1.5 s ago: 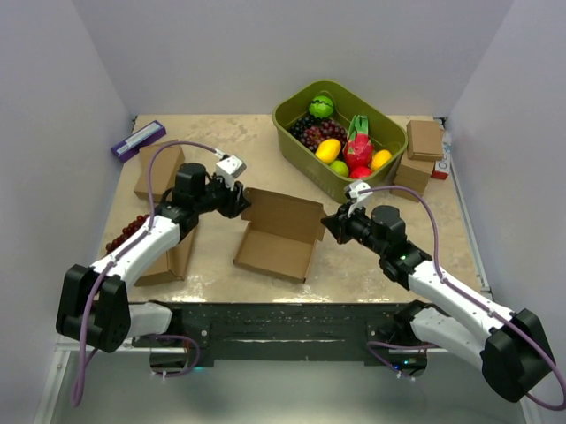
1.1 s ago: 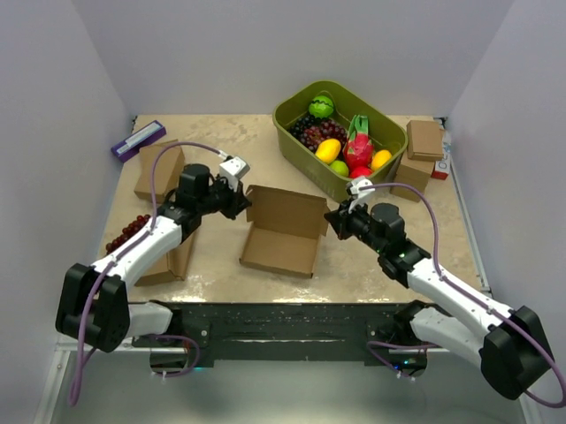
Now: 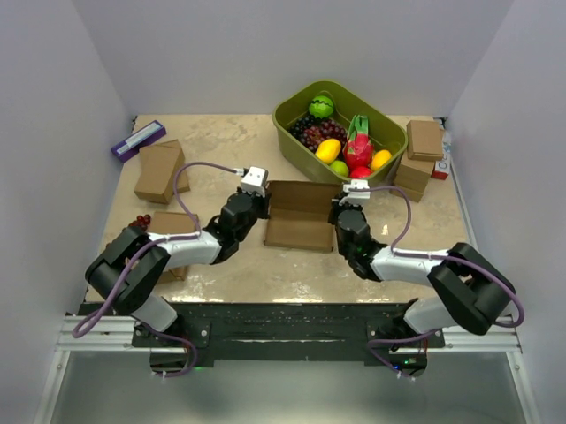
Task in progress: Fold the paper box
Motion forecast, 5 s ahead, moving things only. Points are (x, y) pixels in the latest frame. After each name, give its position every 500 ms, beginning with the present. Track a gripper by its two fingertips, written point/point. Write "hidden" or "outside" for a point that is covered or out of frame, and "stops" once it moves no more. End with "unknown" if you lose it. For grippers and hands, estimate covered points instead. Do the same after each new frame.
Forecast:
brown cardboard box: (302, 216) (308, 221) (313, 225) (319, 228) (324, 227) (327, 226) (329, 227) (326, 228) (314, 230) stops
robot's left gripper: (270, 192)/(270, 192) (276, 199)/(276, 199) (281, 207)/(281, 207) (288, 209)/(288, 209) (294, 205)/(294, 205) (299, 204)/(299, 204) (302, 202)/(302, 202) (300, 208)/(300, 208) (277, 207)/(277, 207) stops
robot's right gripper: (336, 195)/(337, 195) (341, 201)/(342, 201) (345, 208)/(345, 208) (350, 212)/(350, 212) (355, 214)/(355, 214) (358, 215)/(358, 215) (360, 215)/(360, 215) (350, 216)/(368, 221) (336, 218)/(364, 218) (344, 214)/(366, 211) (343, 198)/(356, 196)

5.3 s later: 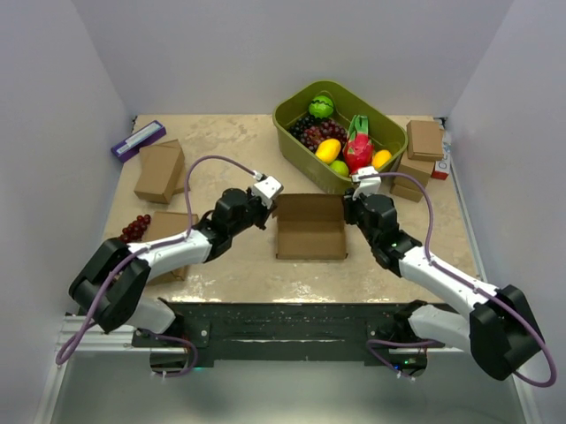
brown cardboard box: (310, 226) (309, 217) (316, 220) (318, 222) (320, 221) (327, 232) (327, 240) stops
robot's left gripper: (276, 204)/(276, 204) (281, 191)/(281, 191) (288, 197)/(288, 197) (291, 201)/(291, 201) (292, 211)/(292, 211) (295, 222)/(295, 222) (292, 229)/(292, 229) (282, 240)/(291, 244) (267, 249)/(288, 264) (257, 215)/(279, 224) (249, 202)/(268, 211)
robot's right gripper: (343, 199)/(347, 198) (347, 198)/(347, 198) (354, 200)/(354, 200) (354, 201)/(355, 201) (353, 203)/(356, 203) (337, 220)/(362, 218) (341, 214)/(360, 212) (327, 248)/(340, 249) (321, 247)/(338, 250) (340, 233)/(366, 240) (347, 253)/(365, 263)

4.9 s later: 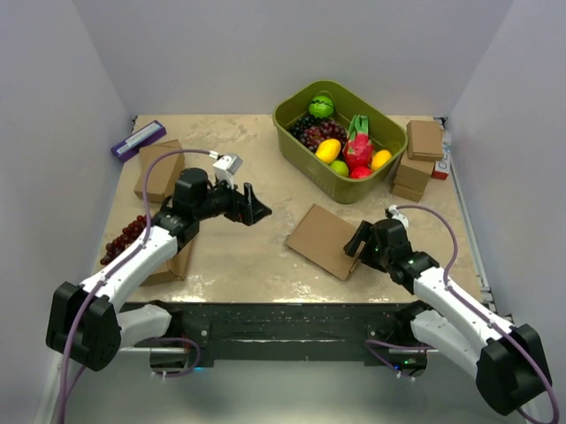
brown cardboard box: (325, 242) (325, 241) (311, 247) (298, 245) (287, 251) (287, 251) (286, 248) (286, 250) (288, 252) (292, 250) (293, 248)
robot's left gripper: (251, 202)/(270, 210) (247, 205)/(264, 213) (248, 215)/(265, 220) (248, 220)/(265, 222) (245, 234)/(262, 233) (241, 229)/(260, 229) (240, 233)/(259, 234) (238, 234)/(258, 235) (242, 247)/(260, 245) (250, 249)/(268, 247) (267, 250)/(276, 249)
robot's right gripper: (345, 247)/(366, 257) (348, 255)/(354, 260) (345, 257)/(345, 258) (337, 248)/(337, 248) (336, 248)/(339, 249) (320, 260)/(333, 263) (316, 257)/(323, 259) (320, 257)/(322, 258) (324, 258)/(325, 259) (328, 258)/(328, 258) (329, 258)/(330, 258)

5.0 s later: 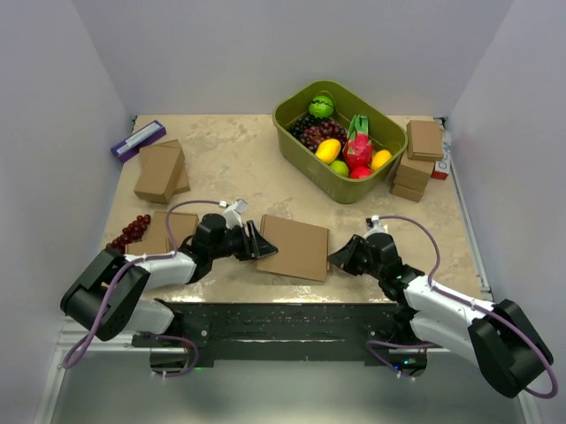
brown cardboard box: (294, 248) (287, 246) (280, 245) (278, 244) (281, 244) (303, 239) (302, 238) (299, 234) stops
robot's left gripper: (268, 249)/(276, 248) (269, 239)/(275, 237) (257, 247)/(261, 243) (254, 247)/(257, 243) (243, 239)/(253, 229) (224, 204)/(244, 214) (238, 212)/(256, 225) (250, 203)/(267, 216) (255, 199)/(268, 208) (258, 200)/(268, 207) (263, 205)/(266, 207)
robot's right gripper: (329, 258)/(331, 258) (300, 241)/(321, 232) (265, 278)/(285, 256) (272, 265)/(283, 254) (280, 262)/(288, 253) (295, 238)/(302, 230) (300, 240)/(306, 233) (295, 232)/(300, 225) stops

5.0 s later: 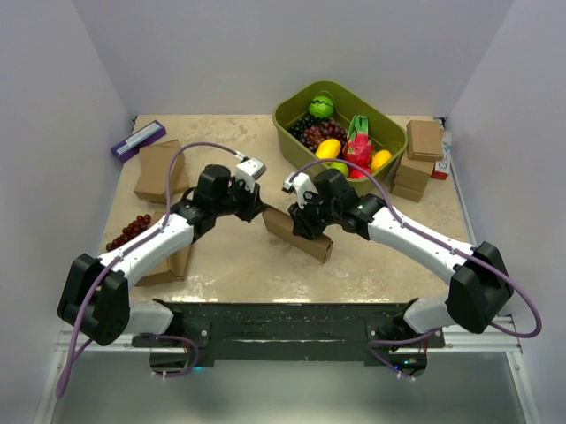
robot's right gripper: (295, 232)/(300, 225) (294, 230)/(299, 224) (293, 229)/(298, 223) (292, 229)/(297, 222) (293, 231)/(305, 220) (326, 228)/(342, 224) (328, 243)/(338, 242) (327, 242)/(334, 242) (332, 239)/(338, 240) stops

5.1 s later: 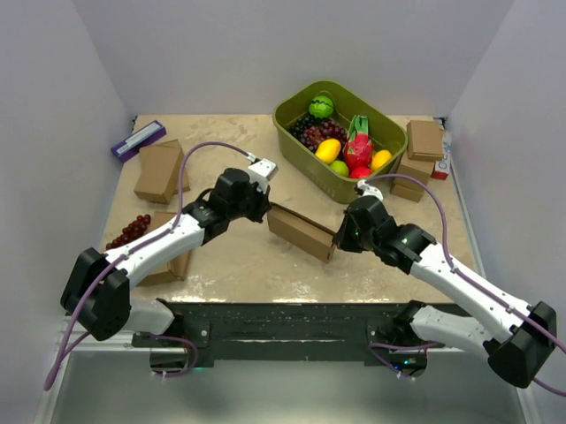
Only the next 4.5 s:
robot's right gripper: (334, 239)/(335, 239) (333, 237)/(333, 237) (331, 236)/(346, 238) (325, 227)/(337, 226) (315, 240)/(327, 236) (328, 231)/(339, 229) (332, 237)/(339, 237) stops

